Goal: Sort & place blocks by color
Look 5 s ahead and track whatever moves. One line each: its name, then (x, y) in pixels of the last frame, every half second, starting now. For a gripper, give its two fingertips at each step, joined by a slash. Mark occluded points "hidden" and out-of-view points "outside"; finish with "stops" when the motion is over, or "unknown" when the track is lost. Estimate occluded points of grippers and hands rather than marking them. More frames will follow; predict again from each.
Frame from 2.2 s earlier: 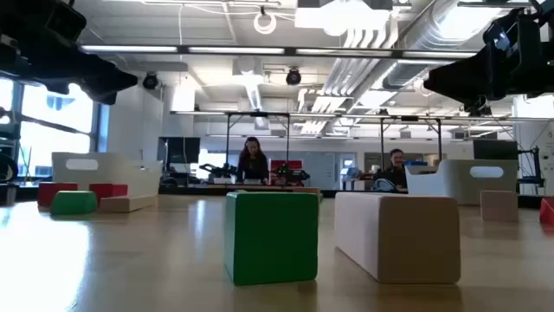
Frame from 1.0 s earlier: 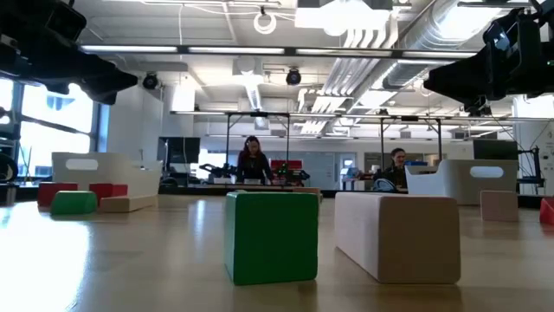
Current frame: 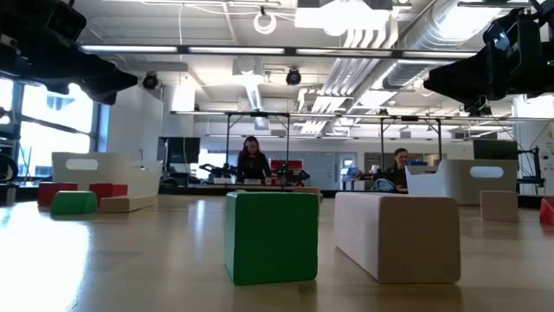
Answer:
robot's right gripper: (429, 76)/(424, 84) (429, 76)/(424, 84) (429, 76)/(424, 84) (429, 76)/(424, 84) (429, 76)/(424, 84) (429, 76)/(424, 84) (429, 76)/(424, 84) (428, 66)/(424, 77) (434, 33)/(428, 47) (429, 16)/(424, 32) (418, 48)/(413, 59)

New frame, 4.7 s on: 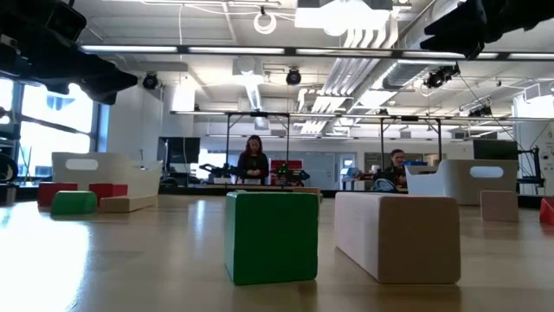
natural wooden block: (499, 205) (499, 205) (499, 205) (499, 205) (499, 205) (499, 205) (499, 205) (499, 205) (499, 205) (435, 203) (396, 202)
robot's right gripper: (421, 35)/(418, 48) (430, 71)/(421, 80) (453, 104)/(433, 114) (483, 139)/(453, 146) (520, 176)/(479, 179) (525, 202)/(480, 196) (518, 201)/(471, 196) (529, 218)/(479, 212) (507, 222)/(485, 218) (492, 220)/(487, 219) (453, 209)/(445, 201)

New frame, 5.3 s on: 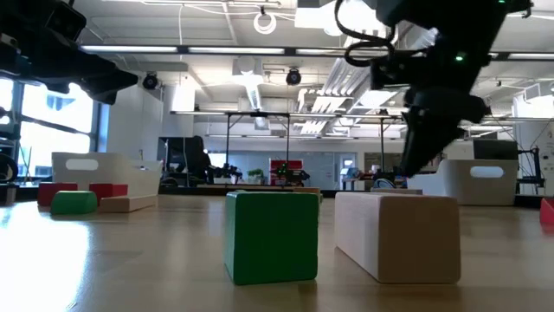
natural wooden block: (396, 202) (396, 202) (396, 202) (394, 200) (388, 171) (405, 148) (429, 129) (460, 145) (478, 164) hidden hidden
robot's left gripper: (136, 80)/(115, 69) (136, 80)/(115, 69) (136, 80)/(115, 69) (137, 82)/(119, 67) (140, 61)/(122, 42) (150, 54)/(140, 41) (157, 86)/(151, 77) (138, 115)/(119, 106) (95, 129)/(54, 123) (103, 115)/(55, 117) (134, 121)/(93, 128)
robot's right gripper: (401, 175)/(400, 169) (379, 185)/(385, 183) (386, 206)/(391, 202) (388, 206)/(389, 205) (380, 177)/(381, 176) (395, 123)/(397, 122) (424, 135)/(426, 134) (455, 153)/(457, 152) (468, 170)/(471, 169) (458, 171)/(465, 168) (439, 160)/(447, 157)

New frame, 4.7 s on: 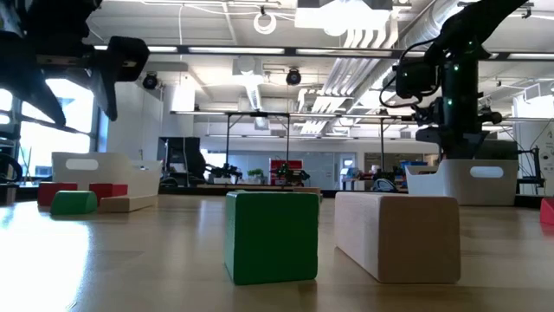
green half-round block: (74, 203) (74, 203) (74, 203) (71, 203) (67, 203) (83, 196) (107, 141) (56, 110) hidden hidden hidden
robot's left gripper: (114, 120)/(70, 125) (123, 140)/(79, 145) (96, 185)/(45, 191) (93, 198)/(42, 206) (85, 201)/(54, 206) (96, 191)/(73, 196) (120, 134)/(100, 138) (69, 107)/(46, 107) outside outside outside
robot's right gripper: (455, 171)/(463, 168) (428, 150)/(436, 148) (427, 148)/(435, 146) (422, 147)/(430, 145) (421, 146)/(429, 145) (420, 146)/(428, 145) (412, 139)/(420, 138) (409, 129)/(416, 132) (414, 126)/(420, 129) (447, 124)/(450, 131) (502, 131)/(498, 139)

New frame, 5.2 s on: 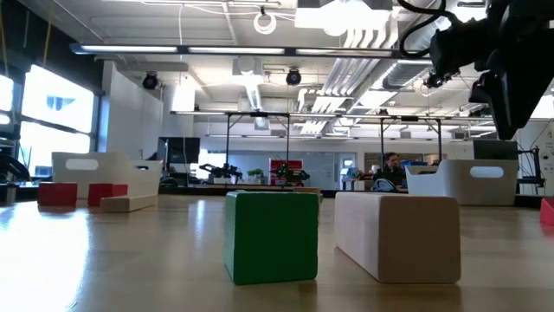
red triangular block: (551, 211) (551, 211) (551, 211) (551, 211) (552, 213) (551, 215) (506, 193) (402, 139) (332, 102) (287, 72) (269, 49)
robot's left gripper: outside outside (67, 49)/(31, 28) (124, 35)/(111, 24) (133, 41)/(123, 33) (141, 44)/(131, 40) (163, 60)/(158, 63) (199, 61)/(195, 64) (233, 44)/(227, 42) (245, 29)/(240, 26) (250, 20)/(245, 16)
robot's right gripper: (515, 128)/(506, 138) (497, 128)/(472, 136) (546, 157)/(494, 159) outside/(540, 194) outside/(546, 217) outside (539, 205)/(514, 198) (412, 149)/(403, 143) (335, 110)/(332, 105) (292, 84)/(293, 79) (273, 63)/(275, 59)

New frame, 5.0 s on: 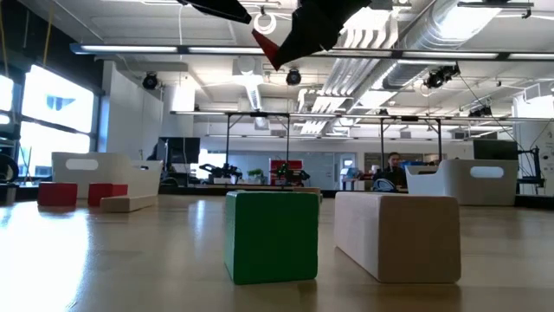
red triangular block: (269, 49) (257, 32) (250, 22) (250, 22) (249, 24) (220, 72) (193, 94) (166, 116) (139, 139) (138, 154) (137, 159)
robot's left gripper: (250, 20)/(245, 16) (250, 21)/(245, 17) (254, 14)/(250, 10) (253, 12)/(251, 11) (251, 16)/(249, 14) (223, 64)/(220, 66) (189, 98)/(189, 101) (161, 115)/(165, 117) (143, 135)/(149, 136) (141, 151)/(147, 153) (138, 153)/(147, 157)
robot's right gripper: (273, 63)/(275, 59) (257, 44)/(260, 43) (249, 31)/(253, 31) (249, 31)/(253, 32) (250, 35)/(255, 36) (259, 54)/(266, 52) (281, 92)/(286, 86) (289, 107)/(292, 101) (305, 122)/(307, 116) (327, 136)/(327, 134) (325, 117)/(318, 127)

